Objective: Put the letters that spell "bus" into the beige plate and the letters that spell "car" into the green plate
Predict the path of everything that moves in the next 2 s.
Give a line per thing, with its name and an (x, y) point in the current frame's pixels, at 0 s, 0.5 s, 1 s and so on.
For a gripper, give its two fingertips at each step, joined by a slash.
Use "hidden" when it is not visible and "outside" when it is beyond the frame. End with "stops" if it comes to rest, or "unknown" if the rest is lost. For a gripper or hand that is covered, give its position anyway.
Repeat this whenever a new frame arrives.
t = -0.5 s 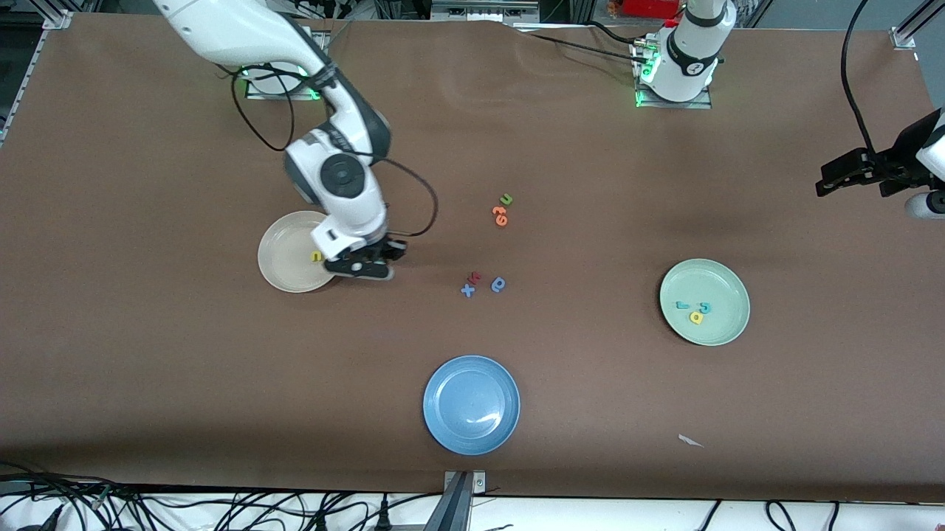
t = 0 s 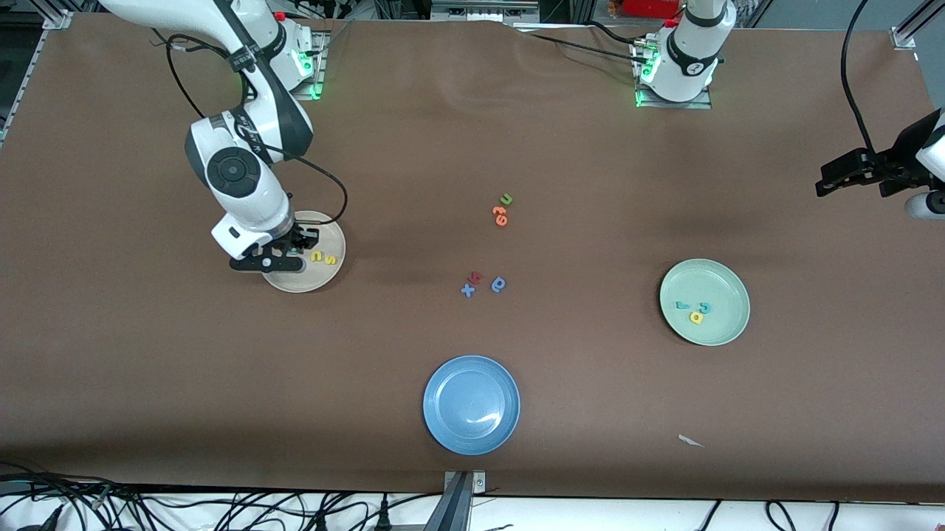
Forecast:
robot's right gripper: (285, 251)/(300, 251) (261, 238)/(302, 239) (251, 229)/(298, 232) (164, 211)/(219, 209) (82, 165)/(141, 162)

